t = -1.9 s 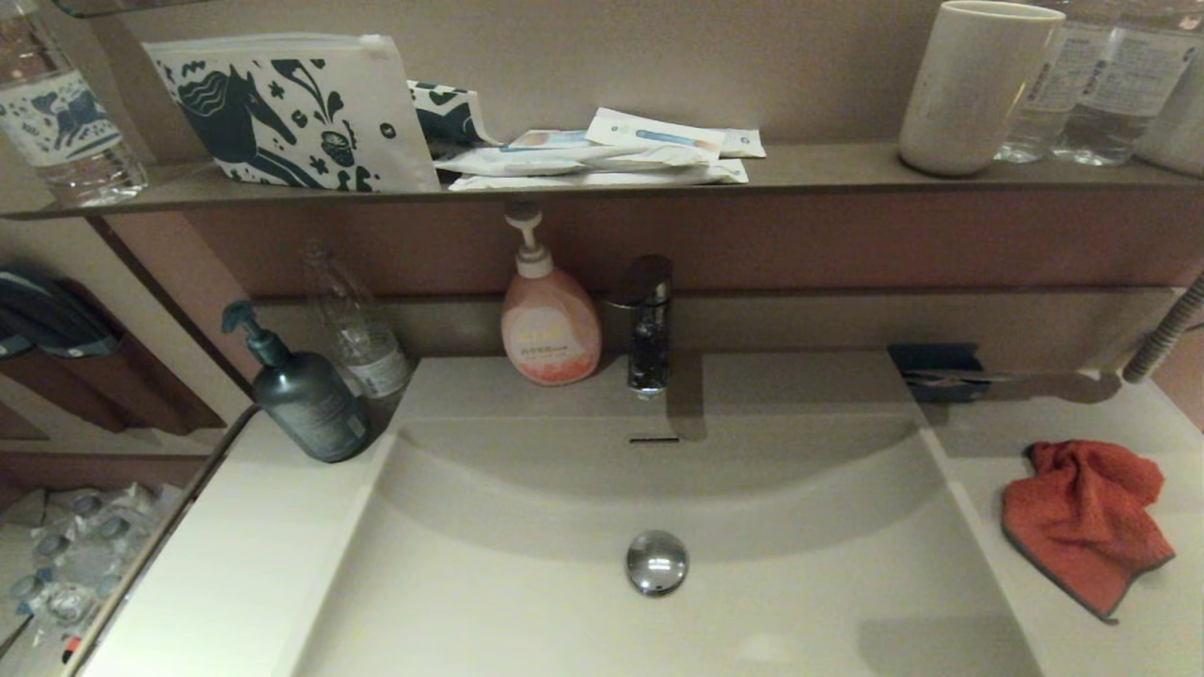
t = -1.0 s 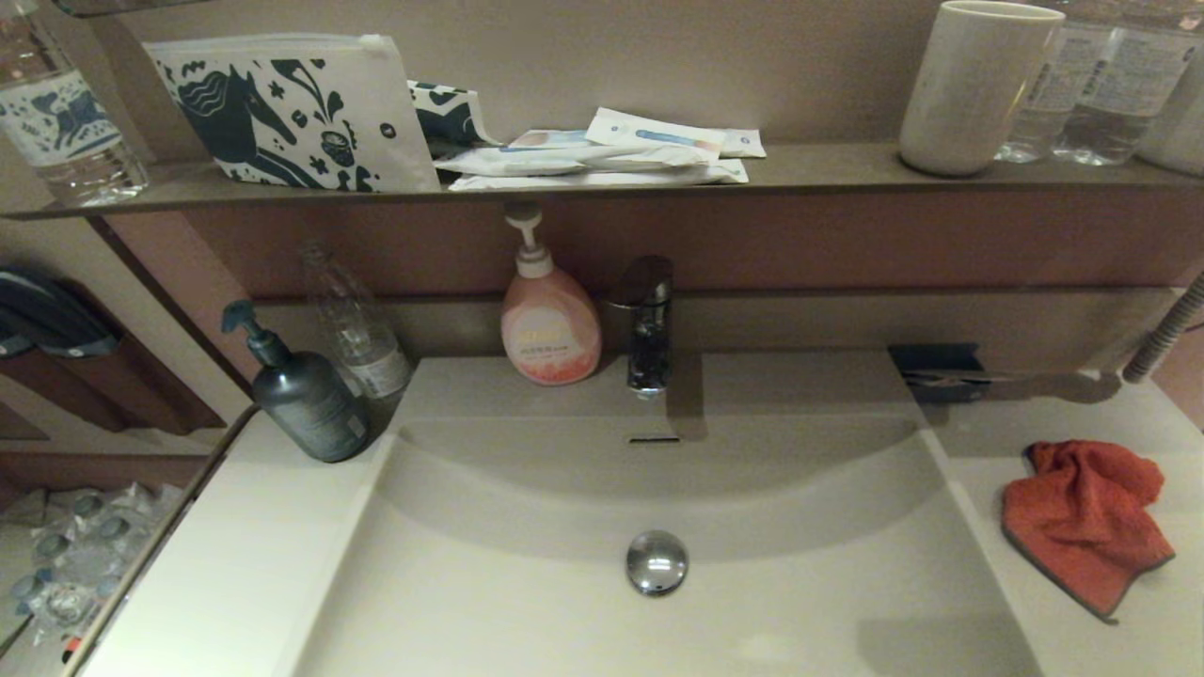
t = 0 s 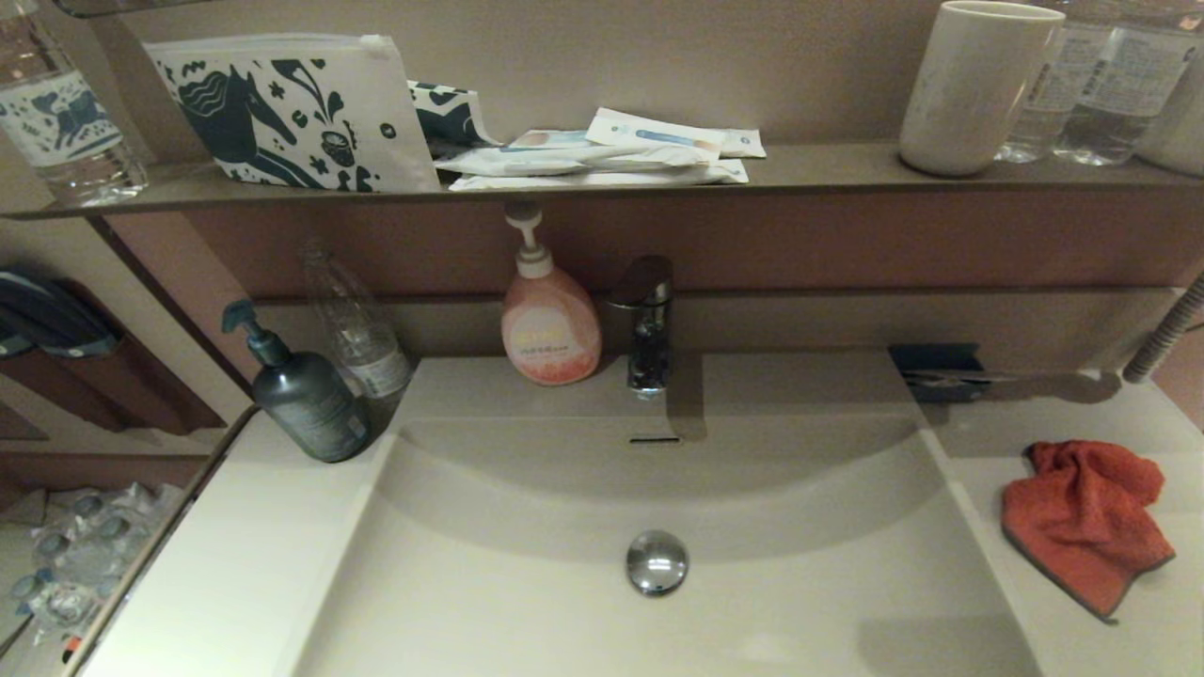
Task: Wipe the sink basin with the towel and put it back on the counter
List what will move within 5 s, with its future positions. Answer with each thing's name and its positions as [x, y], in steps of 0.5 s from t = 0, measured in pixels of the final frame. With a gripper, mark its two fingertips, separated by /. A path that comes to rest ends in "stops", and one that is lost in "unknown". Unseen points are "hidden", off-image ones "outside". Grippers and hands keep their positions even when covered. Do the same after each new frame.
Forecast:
robot's left gripper: outside [67, 675]/outside [300, 472]/[301, 473] [475, 401]/[476, 402] [548, 346]/[550, 347] [582, 349]/[584, 349] [619, 341]/[621, 342] [622, 316]/[623, 317] [613, 279]/[615, 279] [601, 301]/[603, 301] [603, 265]/[605, 265]

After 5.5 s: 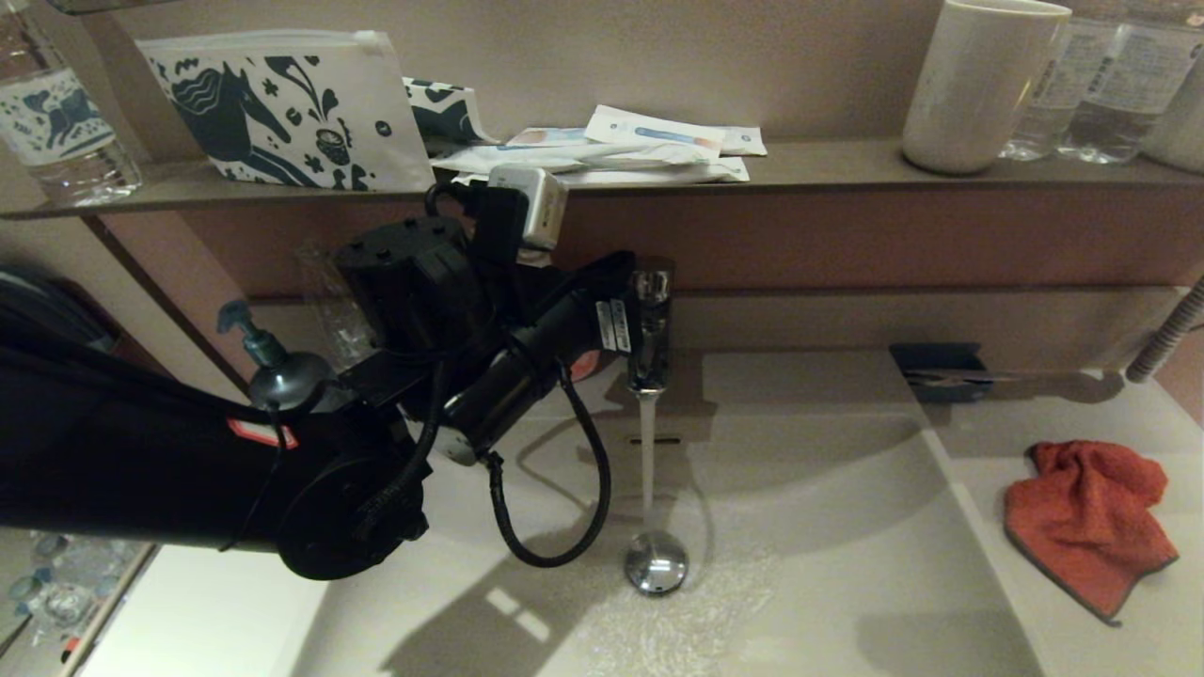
robot's left gripper: [628, 261]/[630, 261] [638, 309]/[640, 310] [595, 328]/[596, 328] [410, 497]/[411, 498] [175, 475]/[178, 475] [8, 626]/[12, 626] outside stops

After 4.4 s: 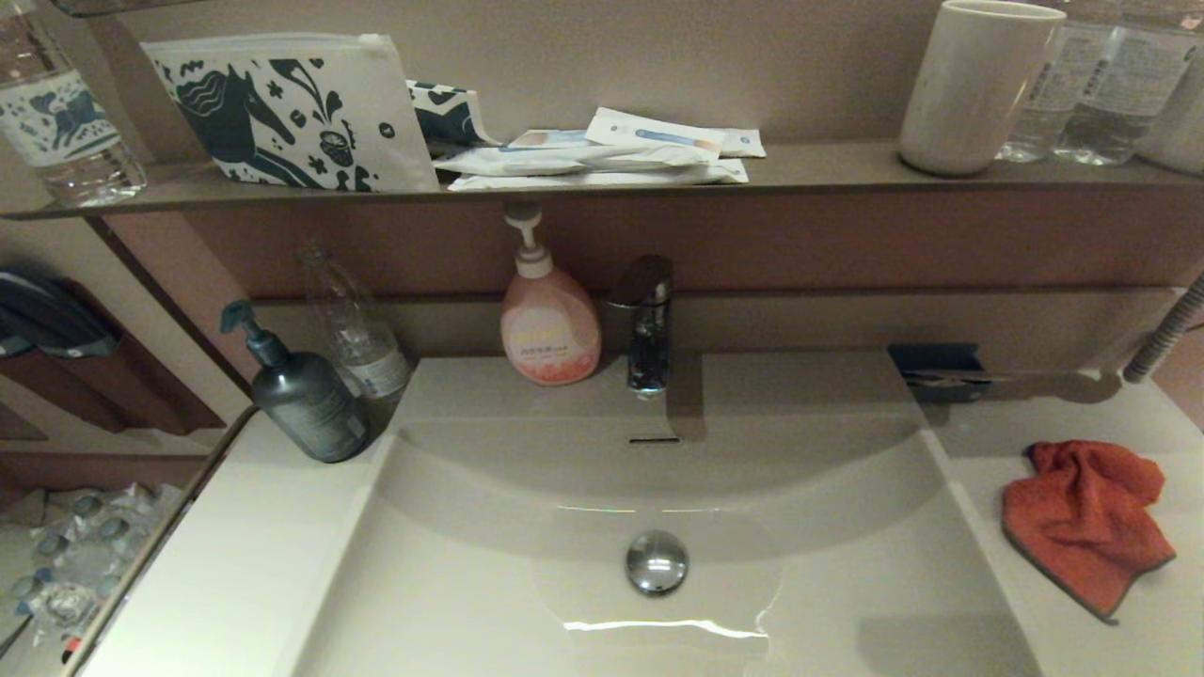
red towel: [1086, 521] [1086, 521] [1086, 521] [1086, 521] [1086, 521] [1086, 520] [1086, 517] [1086, 513] [1053, 512] [991, 514] [929, 515]
robot's right gripper: outside outside outside outside [1126, 506]/outside [1059, 498]/[1165, 493] [1029, 478]/[1122, 472] [1060, 468]/[1064, 468] [1102, 440]/[1106, 439] [1067, 417]/[1070, 416] [915, 436]/[919, 436]

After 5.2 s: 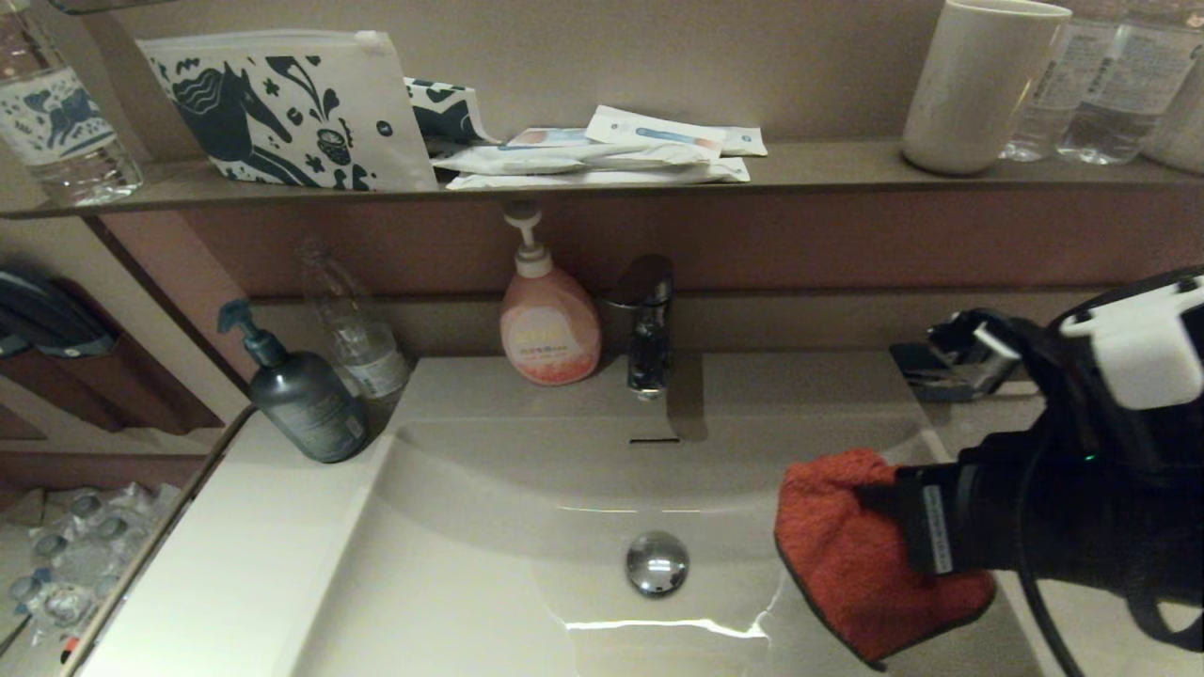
red towel: [871, 555] [705, 608] [606, 639] hidden hidden [448, 587] [451, 564] [490, 556] [531, 549] [571, 543] [615, 540]
robot's right gripper: [855, 476]/[858, 476] [682, 562]/[685, 561] [543, 588]/[546, 587] [481, 619]/[484, 618] [436, 615]/[439, 613] [381, 578]/[385, 577] [388, 543]/[391, 542] [452, 503]/[455, 502] [507, 493]/[509, 491] [570, 486]/[572, 485] [633, 488]/[636, 487]

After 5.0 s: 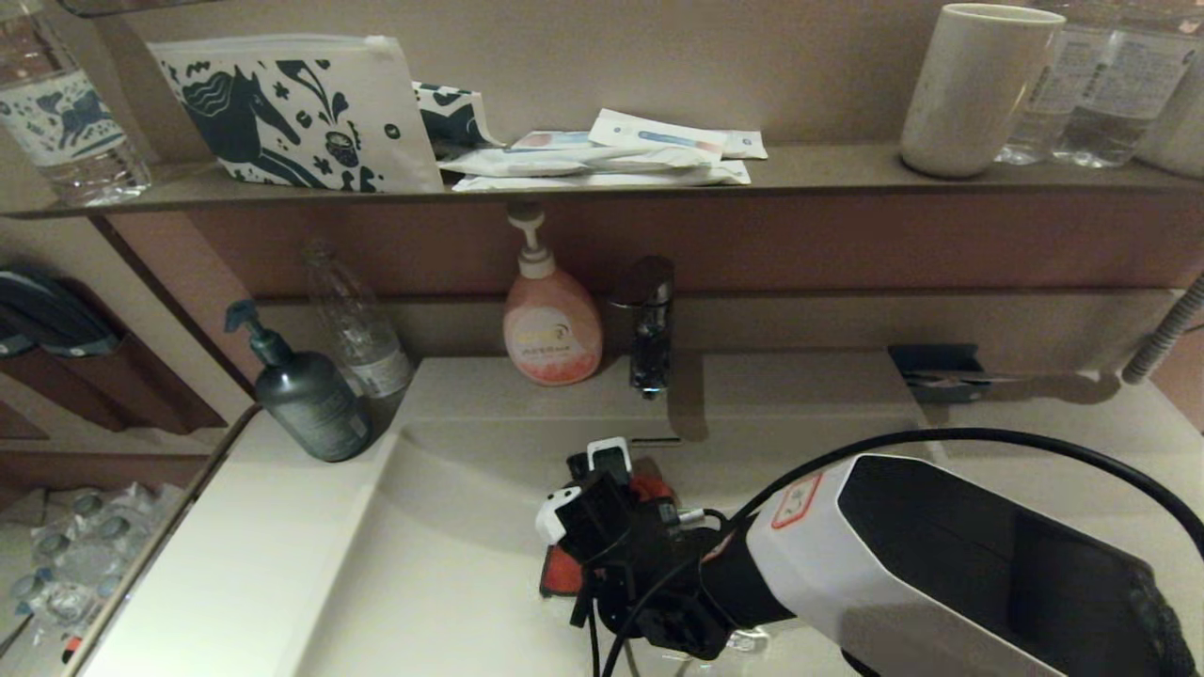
red towel: [615, 540] [671, 524] [719, 519] [779, 520] [814, 550] [836, 593] [832, 636] [807, 668] hidden hidden hidden
robot's right gripper: [633, 488]/[636, 487] [694, 484]/[696, 484] [745, 486]/[747, 486] [793, 489]/[795, 489] [849, 517]/[852, 516] [900, 578]/[903, 577] [888, 661]/[891, 661] outside outside outside [574, 660]/[577, 660]

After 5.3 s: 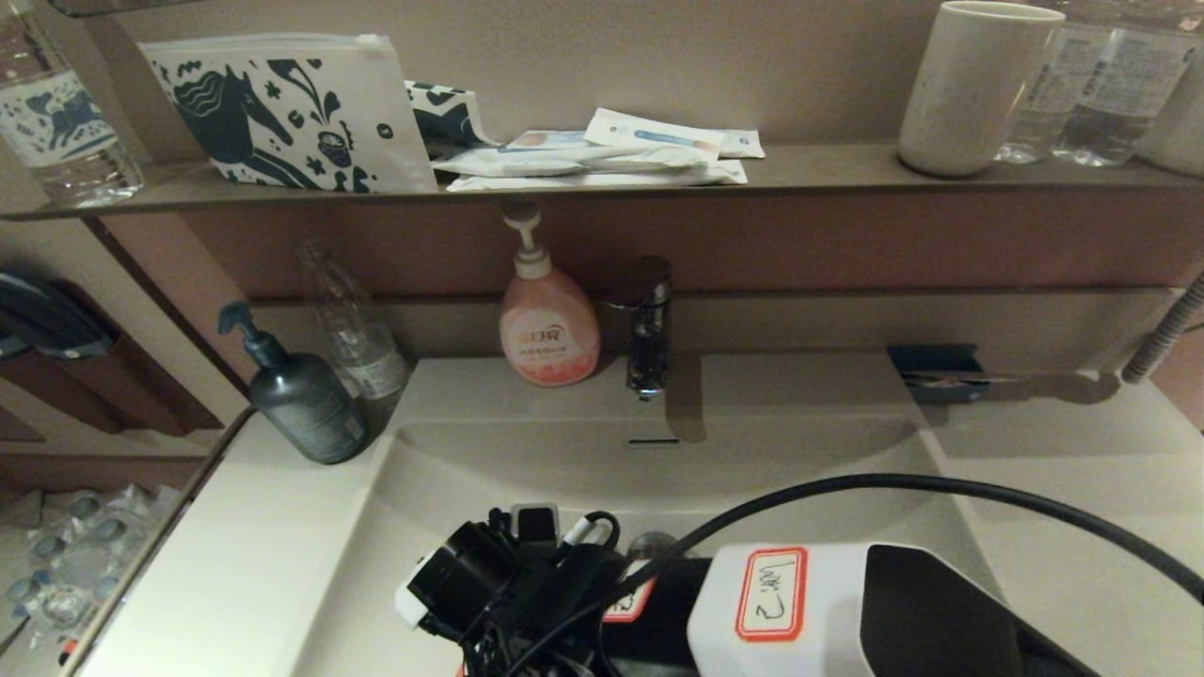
red towel: [521, 641] [530, 580] [573, 554] [651, 550] [748, 555] [760, 610] [700, 639] [610, 651] [561, 601] [582, 571] [613, 545]
robot's right gripper: [533, 641]/[536, 641] [529, 551]/[532, 551] [595, 527]/[597, 526] [682, 521]/[684, 521] [778, 542]/[780, 542] [815, 595]/[818, 594] [730, 643]/[732, 643] [610, 626]/[612, 626] [547, 576]/[550, 575] [573, 520]/[575, 520] [637, 515]/[640, 515]

